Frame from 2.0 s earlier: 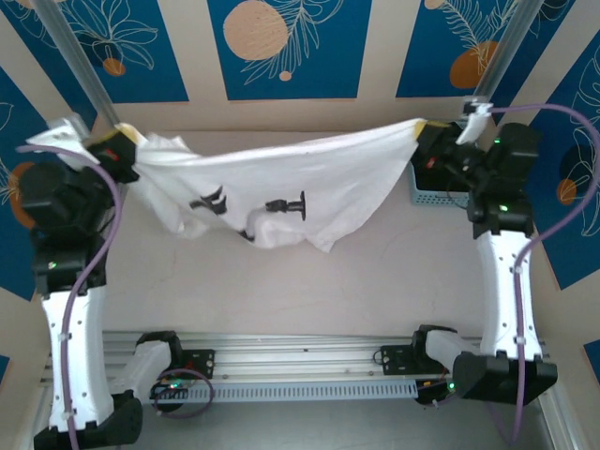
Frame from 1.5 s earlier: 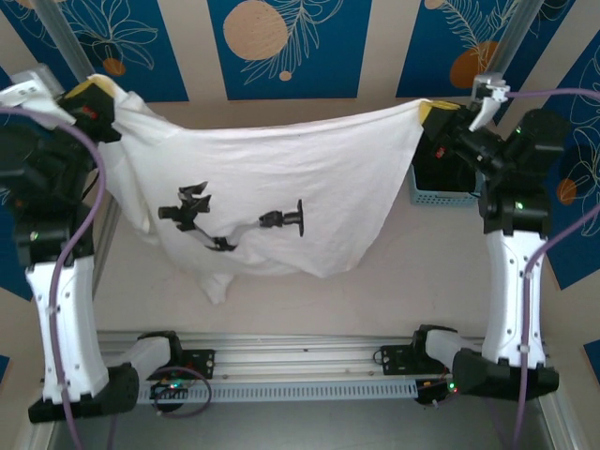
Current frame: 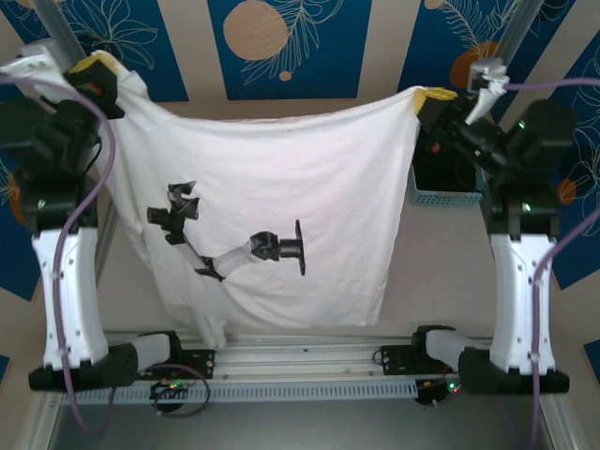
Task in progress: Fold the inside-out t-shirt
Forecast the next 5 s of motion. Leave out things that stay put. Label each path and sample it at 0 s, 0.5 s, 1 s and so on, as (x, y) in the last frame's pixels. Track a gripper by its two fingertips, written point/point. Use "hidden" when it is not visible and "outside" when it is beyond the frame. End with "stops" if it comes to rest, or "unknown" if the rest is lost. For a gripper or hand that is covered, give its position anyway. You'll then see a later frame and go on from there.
white printed t-shirt: (256, 214) (247, 169) (255, 179) (258, 236) (258, 236) (257, 234) (255, 227) (253, 221) (255, 227) (258, 235) (258, 235)
robot's left gripper: (99, 57)/(99, 57) (125, 56)/(125, 56) (141, 159)/(141, 159) (177, 238)/(178, 237) (179, 239)/(179, 239) (179, 239)/(179, 239) (180, 239)/(180, 239) (174, 219)/(174, 219) (173, 227)/(173, 227) stops
robot's right gripper: (420, 92)/(420, 91) (380, 80)/(381, 80) (363, 175)/(363, 175) (346, 269)/(348, 270) (344, 268)/(354, 273) (344, 261)/(351, 265) (346, 266)/(351, 269) (334, 219)/(334, 219) (344, 288)/(344, 288) (339, 281)/(345, 284) (341, 283)/(342, 284)

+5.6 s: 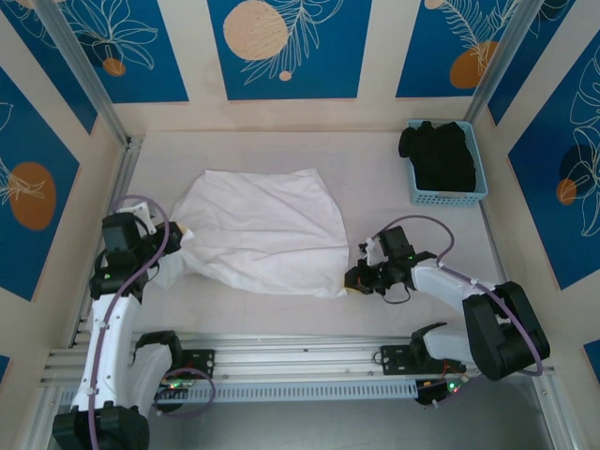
white printed t-shirt: (258, 235) (258, 235) (258, 235) (258, 235) (258, 235) (256, 228) (255, 219) (261, 221) (249, 181) (240, 176) (258, 224)
robot's left gripper: (176, 227)/(176, 227) (176, 227)/(176, 227) (176, 227)/(177, 227) (177, 227)/(177, 227) (177, 227)/(177, 227) (177, 226)/(178, 226) (129, 165)/(130, 165) (91, 123)/(92, 123) (116, 96)/(116, 96) (18, 98)/(19, 98) (91, 47)/(92, 47)
robot's right gripper: (343, 284)/(344, 285) (341, 290)/(346, 293) (337, 291)/(345, 294) (341, 294)/(350, 296) (341, 293)/(341, 294) (342, 265)/(343, 265) (393, 172)/(393, 172) (428, 142)/(429, 142) (423, 100)/(424, 100) (483, 125)/(484, 124) (462, 92)/(463, 92)

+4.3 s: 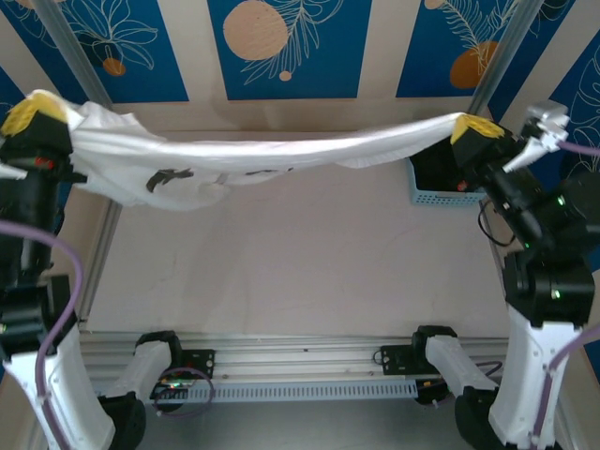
white printed t-shirt: (232, 156) (255, 218) (261, 218) (261, 214) (257, 214) stops
robot's left gripper: (43, 92)/(44, 92) (45, 61)/(46, 61) (175, 81)/(178, 80) (208, 143)/(226, 139) (310, 230)/(320, 246) (334, 258)/(336, 264) (325, 254)/(325, 254) (316, 247)/(317, 247) stops
robot's right gripper: (462, 116)/(463, 115) (487, 112)/(488, 111) (394, 91)/(394, 91) (367, 152)/(377, 153) (359, 242)/(370, 243) (360, 253)/(362, 253) (337, 216)/(341, 217) (339, 241)/(354, 240) (338, 240)/(352, 238) (357, 227)/(362, 226) (333, 240)/(348, 235)

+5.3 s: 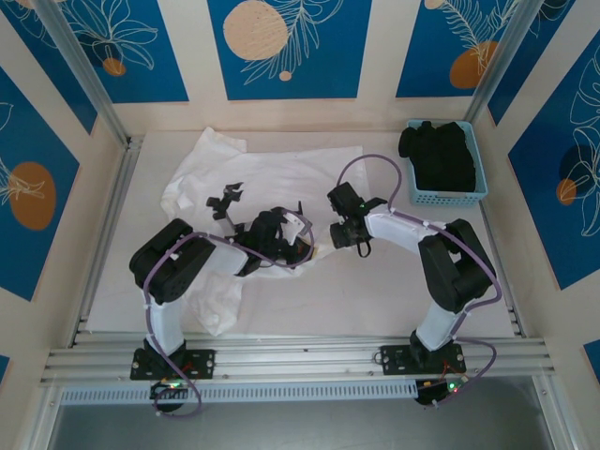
robot's left gripper: (316, 249)/(316, 249) (316, 250)/(316, 250) (316, 251)/(316, 251) (316, 251)/(316, 251) (316, 252)/(316, 252) (317, 252)/(317, 252) (317, 252)/(317, 252) (317, 252)/(317, 252) (317, 252)/(317, 252) (259, 231)/(270, 232) (220, 280)/(236, 279)
robot's right gripper: (341, 239)/(355, 234) (348, 233)/(355, 231) (350, 230)/(352, 229) (350, 229)/(350, 229) (351, 241)/(352, 242) (356, 235)/(356, 235) (351, 239)/(358, 241) (352, 243)/(360, 244) (356, 239)/(356, 239) (367, 219)/(367, 219) (378, 205)/(379, 205)

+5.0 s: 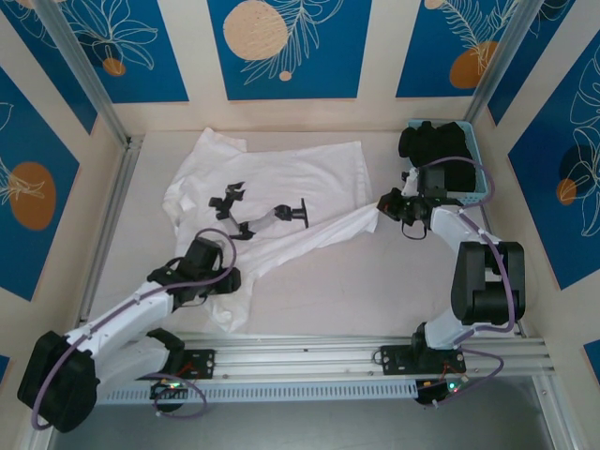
white printed t-shirt: (260, 209) (262, 205) (262, 205) (262, 205) (263, 195) (270, 183) (285, 192) (278, 161) (247, 130) (249, 169) (265, 205)
robot's left gripper: (220, 279)/(236, 278) (264, 257)/(278, 258) (256, 288)/(271, 295) (266, 296)/(272, 300) (223, 242)/(223, 242) (137, 155)/(137, 155) (109, 109)/(109, 109) (134, 65)/(134, 65) (60, 53)/(60, 53) (23, 21)/(23, 21) (170, 79)/(171, 79)
robot's right gripper: (378, 205)/(379, 205) (375, 205)/(375, 205) (373, 206)/(374, 207) (371, 209)/(372, 209) (384, 193)/(384, 193) (440, 139)/(441, 139) (464, 120)/(465, 120) (418, 80)/(418, 80) (444, 84)/(444, 84) (470, 94)/(471, 94) (390, 91)/(390, 91)

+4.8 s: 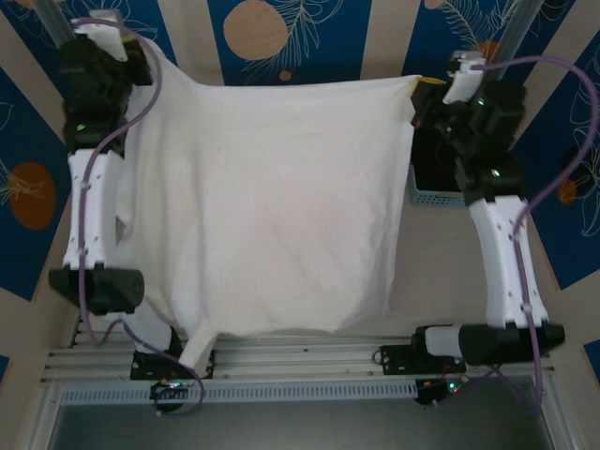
white printed t-shirt: (256, 203) (273, 207) (269, 209) (270, 209) (276, 210) (281, 210) (281, 210) (283, 209) (288, 201) (287, 190) (287, 188)
robot's left gripper: (129, 39)/(129, 39) (192, 124)/(207, 121) (195, 191)/(210, 181) (193, 241)/(211, 232) (185, 260)/(206, 249) (201, 296)/(222, 288) (209, 316)/(216, 314) (206, 290)/(206, 290) (192, 245)/(192, 245) (196, 191)/(196, 191) (190, 213)/(204, 202)
robot's right gripper: (419, 80)/(420, 80) (364, 121)/(372, 122) (363, 200)/(377, 202) (379, 258)/(392, 264) (389, 260)/(389, 260) (397, 249)/(398, 250) (396, 248)/(396, 249) (407, 250)/(407, 250) (400, 232)/(400, 232) (389, 186)/(391, 187) (371, 195)/(380, 199)

